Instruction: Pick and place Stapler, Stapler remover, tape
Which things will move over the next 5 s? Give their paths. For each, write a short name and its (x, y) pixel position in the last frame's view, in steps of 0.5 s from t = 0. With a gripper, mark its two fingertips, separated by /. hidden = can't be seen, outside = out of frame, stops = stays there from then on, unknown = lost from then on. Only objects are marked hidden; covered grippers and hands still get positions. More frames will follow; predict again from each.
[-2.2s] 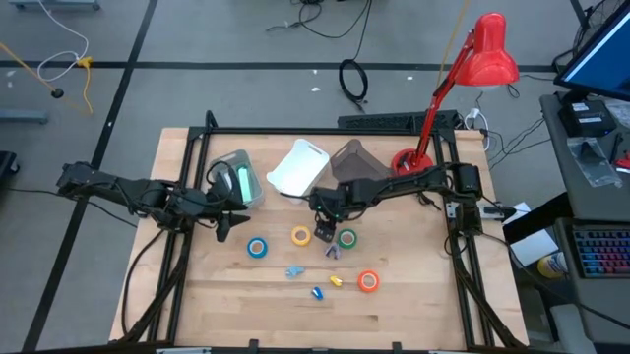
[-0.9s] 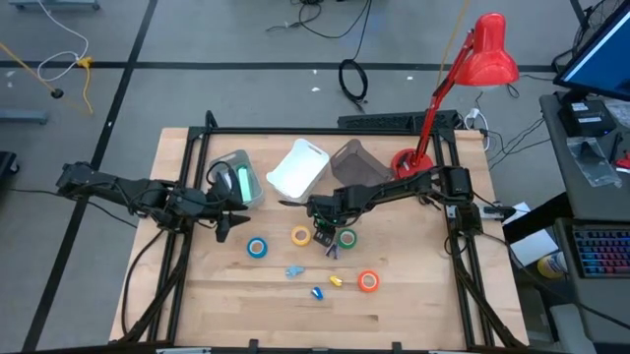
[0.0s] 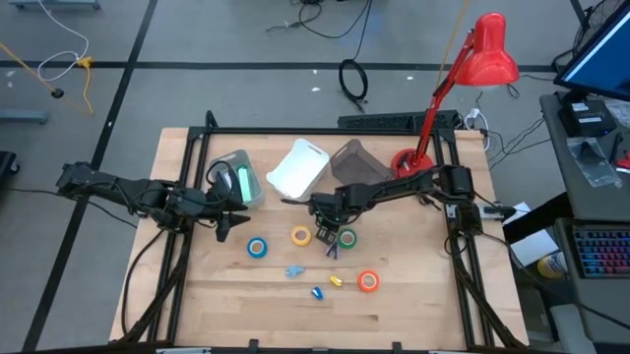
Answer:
small green stapler: (324, 222) (309, 210) (293, 206) (283, 204) (282, 206) (282, 207) (282, 207) (282, 206) (276, 199) (269, 190) (251, 168)
robot's left gripper: (249, 209)/(251, 219) (256, 203)/(259, 212) (270, 207)/(272, 217) (278, 203)/(281, 214) (282, 200)/(285, 212) (282, 200)/(285, 211) (285, 202)/(286, 209) (285, 205)/(285, 208) (285, 204)/(285, 207) (282, 200)/(283, 202) (254, 170)/(256, 172)
robot's right gripper: (327, 226)/(329, 224) (309, 214)/(310, 211) (285, 208)/(286, 205) (284, 210)/(284, 207) (285, 212)/(285, 209) (283, 212)/(283, 209) (283, 212)/(283, 209) (283, 212)/(284, 209) (283, 214)/(284, 207) (301, 219)/(303, 206) (319, 214)/(322, 203)

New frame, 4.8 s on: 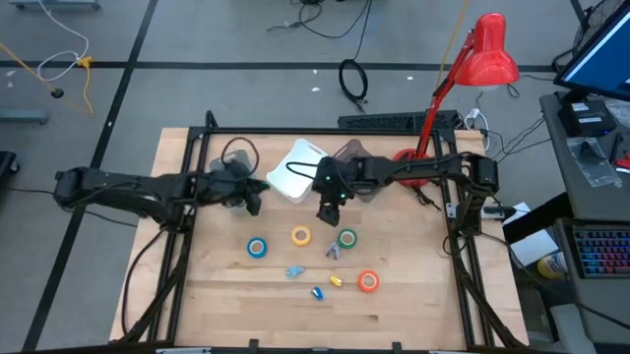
small green stapler: (265, 184) (244, 160) hidden hidden hidden hidden hidden hidden (237, 164) stops
robot's left gripper: (267, 182)/(268, 184) (244, 162)/(247, 163) (237, 155)/(239, 157) (234, 158)/(236, 160) (236, 161)/(238, 163) (237, 161)/(240, 164) (236, 159)/(241, 166) (233, 155)/(239, 163) (263, 173)/(269, 181) (292, 207)/(296, 219) (310, 247)/(308, 259)
robot's right gripper: (317, 216)/(321, 205) (326, 207)/(329, 195) (342, 202)/(346, 190) (357, 198)/(360, 187) (358, 197)/(361, 186) (357, 196)/(361, 185) (357, 196)/(361, 185) (357, 196)/(360, 185) (357, 196)/(360, 186) (357, 197)/(360, 187) (358, 202)/(360, 191)

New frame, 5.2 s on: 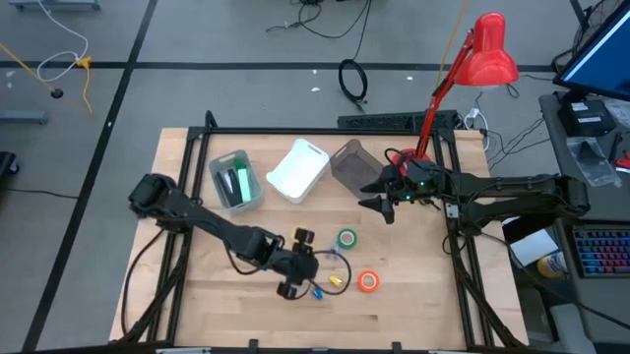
robot's left gripper: (318, 261)/(314, 273) (323, 282)/(317, 293) (324, 288)/(317, 299) (324, 288)/(316, 298) (322, 290)/(314, 299) (321, 290)/(318, 292) (320, 231)/(319, 235) (259, 156)/(261, 159) (229, 151)/(231, 154) (230, 158)/(233, 161) (234, 161)/(236, 164)

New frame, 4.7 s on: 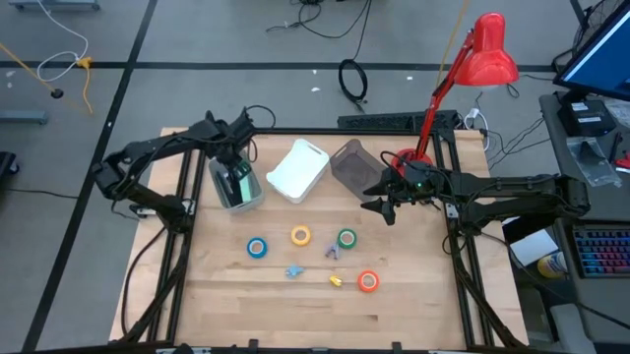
robot's left gripper: (229, 159)/(232, 162) (235, 162)/(238, 165) (237, 162)/(240, 165) (238, 159)/(242, 164) (237, 158)/(243, 164) (244, 168)/(250, 173) (235, 171)/(238, 178) (245, 191)/(246, 199) (247, 214)/(245, 224) (243, 223)/(241, 234) (243, 224)/(240, 235)
robot's right gripper: (361, 205)/(363, 194) (361, 205)/(363, 194) (361, 205)/(363, 194) (361, 205)/(363, 194) (361, 205)/(363, 194) (361, 217)/(360, 204) (360, 247)/(356, 231) (338, 275)/(337, 259) (329, 293)/(333, 278) (332, 293)/(337, 279) (334, 287)/(340, 273)

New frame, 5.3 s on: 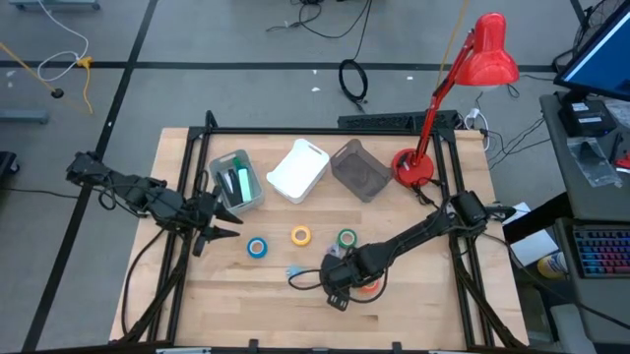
robot's left gripper: (243, 224)/(240, 235) (243, 224)/(240, 235) (243, 224)/(240, 235) (243, 224)/(240, 235) (257, 221)/(256, 231) (280, 220)/(280, 231) (289, 222)/(290, 232) (296, 221)/(297, 231) (293, 231)/(293, 241) (298, 220)/(298, 229) (298, 221)/(298, 228)
robot's right gripper: (335, 290)/(341, 277) (337, 289)/(341, 278) (340, 287)/(341, 283) (334, 287)/(336, 283) (304, 254)/(305, 250) (297, 236)/(297, 232) (298, 235)/(298, 231) (297, 235)/(296, 231) (298, 232)/(297, 228) stops

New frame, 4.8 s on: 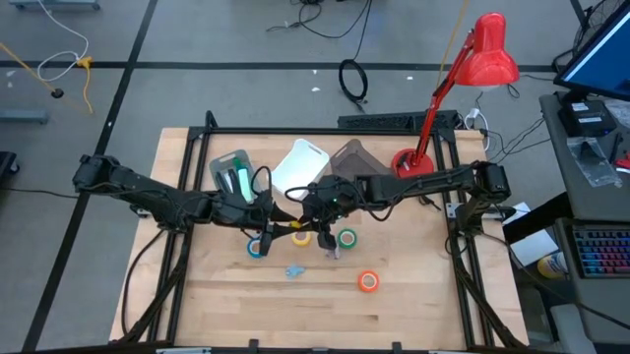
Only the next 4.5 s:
small yellow stapler: (295, 224) (296, 222) (295, 218) (274, 195) hidden hidden hidden hidden hidden hidden
robot's left gripper: (298, 220)/(298, 230) (298, 223)/(298, 226) (298, 219)/(298, 222) (281, 199)/(282, 202) (244, 172)/(247, 173) (237, 165)/(240, 166) (235, 158)/(237, 160) (232, 164)/(234, 166) stops
robot's right gripper: (298, 229)/(297, 225) (298, 229)/(298, 225) (300, 229)/(299, 221) (330, 225)/(330, 215) (342, 225)/(342, 215) (344, 213)/(344, 203) (361, 207)/(361, 197) (376, 203)/(376, 194) stops

